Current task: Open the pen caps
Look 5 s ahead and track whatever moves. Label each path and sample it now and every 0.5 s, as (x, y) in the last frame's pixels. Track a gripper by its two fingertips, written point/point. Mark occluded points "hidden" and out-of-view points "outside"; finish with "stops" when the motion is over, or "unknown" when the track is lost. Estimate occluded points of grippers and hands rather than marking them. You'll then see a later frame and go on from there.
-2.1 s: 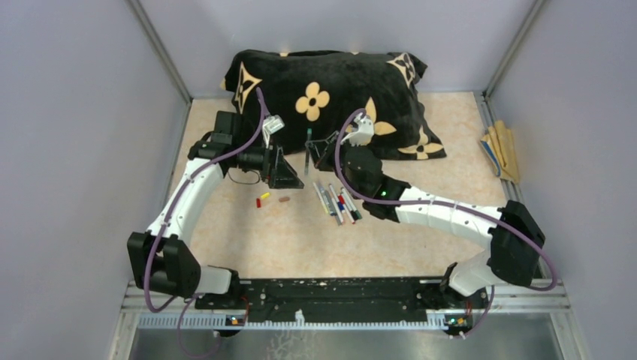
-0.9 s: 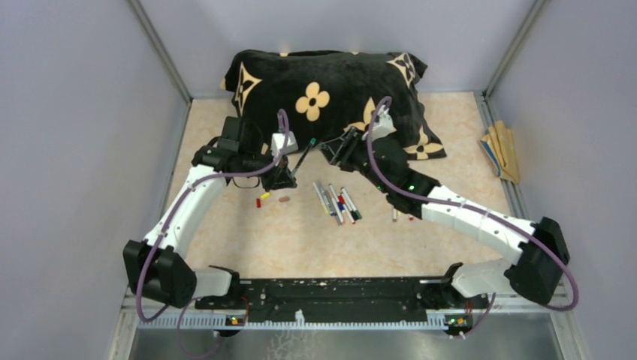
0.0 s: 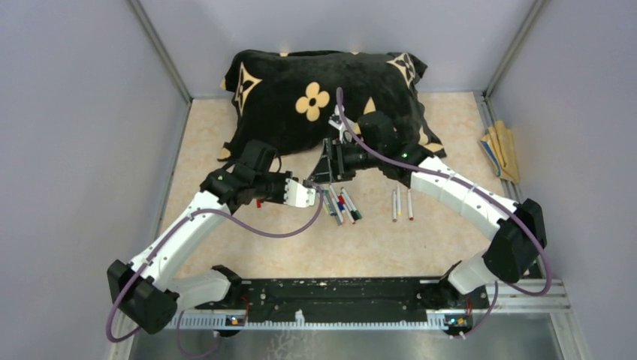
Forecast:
thin green pen: (313, 186) hidden hidden hidden hidden hidden (360, 204) hidden hidden (402, 201) (402, 201)
robot's left gripper: (286, 185)/(286, 189) (290, 185)/(289, 189) (289, 189)/(288, 193) (298, 186)/(295, 198) (295, 192)/(294, 193) (275, 184)/(275, 186) (283, 196)/(283, 198) (283, 212)/(283, 216) (284, 207)/(284, 221) (286, 168)/(291, 193) (266, 157)/(278, 180)
robot's right gripper: (307, 182)/(317, 181) (307, 193)/(311, 193) (307, 197)/(307, 197) (305, 196)/(305, 196) (306, 198)/(306, 198) (331, 213)/(332, 213) (375, 198)/(375, 198) (405, 197)/(405, 197) (404, 196)/(405, 197) (396, 190)/(403, 191) (348, 189)/(354, 188)

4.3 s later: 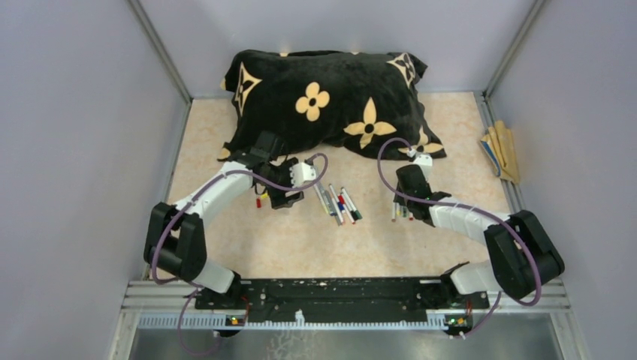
white marker with green tip: (351, 203) (351, 203) (351, 203) (352, 203) (353, 199) (343, 167) (308, 155) (300, 157) (298, 164) hidden hidden
green marker cap: (358, 215) (358, 215) (358, 215) (359, 215) (358, 211) (345, 184) (307, 173) (298, 176) (294, 180) hidden hidden
robot's left gripper: (287, 184)/(290, 206) (272, 156)/(283, 180) (264, 160)/(276, 183) (266, 161)/(278, 184) (274, 164)/(284, 186) (286, 169)/(296, 185) (300, 170)/(305, 180) (305, 173)/(306, 176) (300, 180)/(300, 180) (290, 189)/(289, 190) (290, 181)/(289, 183)
robot's right gripper: (399, 193)/(406, 194) (359, 182)/(367, 182) (349, 195)/(352, 194) (349, 200)/(351, 200) (351, 197)/(351, 197) (343, 160)/(343, 160) (307, 149)/(307, 149) (300, 151)/(300, 151) (304, 148)/(312, 151) (315, 156)/(325, 161) (298, 190)/(308, 193)

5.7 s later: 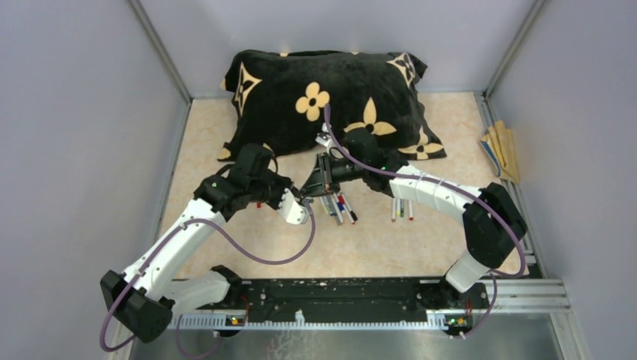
robot's left gripper: (289, 183)/(288, 184) (299, 171)/(290, 200) (298, 183)/(291, 204) (295, 192)/(295, 193) (294, 192)/(294, 192) (295, 188)/(290, 199) (294, 192)/(292, 194) (291, 189)/(289, 194) (294, 188)/(291, 195) (293, 189)/(292, 191) (263, 177)/(262, 179)
robot's right gripper: (298, 197)/(298, 197) (313, 197)/(313, 197) (315, 203)/(315, 203) (311, 204)/(312, 204) (301, 208)/(304, 207) (302, 206)/(303, 206) (304, 209)/(304, 208) (307, 211)/(307, 210) (306, 209)/(306, 209) (306, 209)/(306, 209) (334, 218)/(335, 218)

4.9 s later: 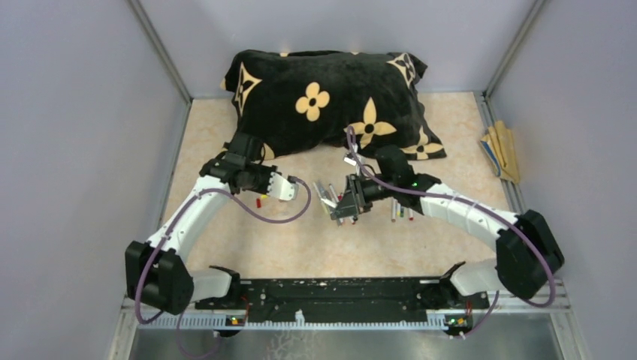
white marker with green tip: (336, 207) (390, 190) (406, 192) (413, 199) (416, 202) hidden (416, 202) (416, 202) (416, 202) hidden (416, 202)
white marker with black tip: (348, 207) (348, 207) (348, 207) (348, 207) (348, 207) (348, 207) (348, 207) (353, 203) (345, 189) (313, 166) (292, 165)
black marker cap: (354, 217) (354, 217) (354, 217) (354, 217) (354, 217) (354, 217) (354, 217) (358, 213) (348, 201) (314, 180) (294, 178)
robot's left gripper: (265, 177)/(265, 179) (274, 186)/(274, 189) (282, 191)/(283, 193) (282, 191)/(286, 197) (282, 184)/(288, 192) (258, 140)/(277, 162) (255, 140)/(275, 161) (260, 146)/(279, 167) (273, 155)/(288, 173) (291, 175)/(299, 186) (297, 179)/(299, 186)
robot's right gripper: (332, 217)/(332, 217) (379, 188)/(380, 189) (412, 196)/(415, 197) (412, 198)/(420, 201) (407, 192)/(419, 196) (355, 196)/(362, 194) (347, 204)/(352, 203) (349, 202)/(352, 201) (347, 178)/(347, 178) (309, 162)/(309, 162) (288, 160)/(288, 160)

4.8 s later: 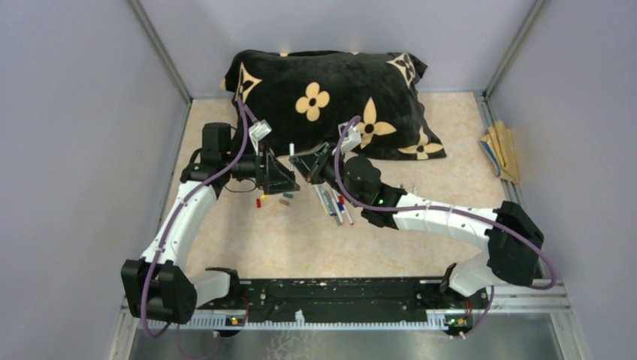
white marker with black tip: (293, 163) (291, 170) (290, 177) hidden hidden hidden hidden hidden hidden hidden (360, 202)
robot's left gripper: (295, 176)/(300, 187) (296, 184)/(296, 184) (287, 185)/(288, 187) (292, 191)/(292, 194) (290, 191)/(290, 194) (290, 194)/(290, 197) (292, 184)/(287, 209) (293, 197)/(288, 218) (292, 203)/(291, 208) (295, 195)/(294, 200) (272, 187)/(271, 191)
robot's right gripper: (291, 157)/(291, 157) (289, 162)/(290, 162) (299, 150)/(308, 151) (293, 184)/(301, 184) (294, 194)/(299, 194) (294, 198)/(297, 199) (301, 203)/(301, 203) (303, 210)/(304, 210) (304, 210)/(304, 210) (312, 206)/(312, 206) (337, 201)/(338, 200)

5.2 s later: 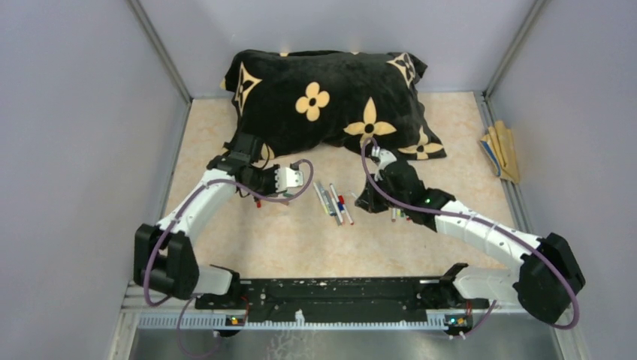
white marker with black tip: (360, 202) hidden hidden hidden hidden (389, 200) stops
white marker with red cap: (346, 210) (346, 210) (346, 210) (346, 210) (346, 210) (346, 210) (348, 210) (354, 209) (333, 197) (321, 210) (318, 213)
robot's left gripper: (276, 191)/(276, 195) (271, 203)/(272, 207) (272, 199)/(274, 203) (273, 198)/(276, 208) (273, 162)/(283, 181) (268, 163)/(281, 183) (265, 155)/(279, 175) (263, 147)/(278, 170) (288, 181)/(289, 212) (307, 185)/(301, 210) (304, 199)/(298, 212)
robot's right gripper: (357, 202)/(357, 202) (379, 195)/(380, 195) (386, 201)/(388, 201) (385, 202)/(391, 202) (351, 191)/(358, 189) (341, 206)/(347, 204) (348, 213)/(352, 212) (354, 212)/(354, 212) (334, 200)/(334, 200) (318, 213)/(318, 213) (315, 215)/(315, 215)

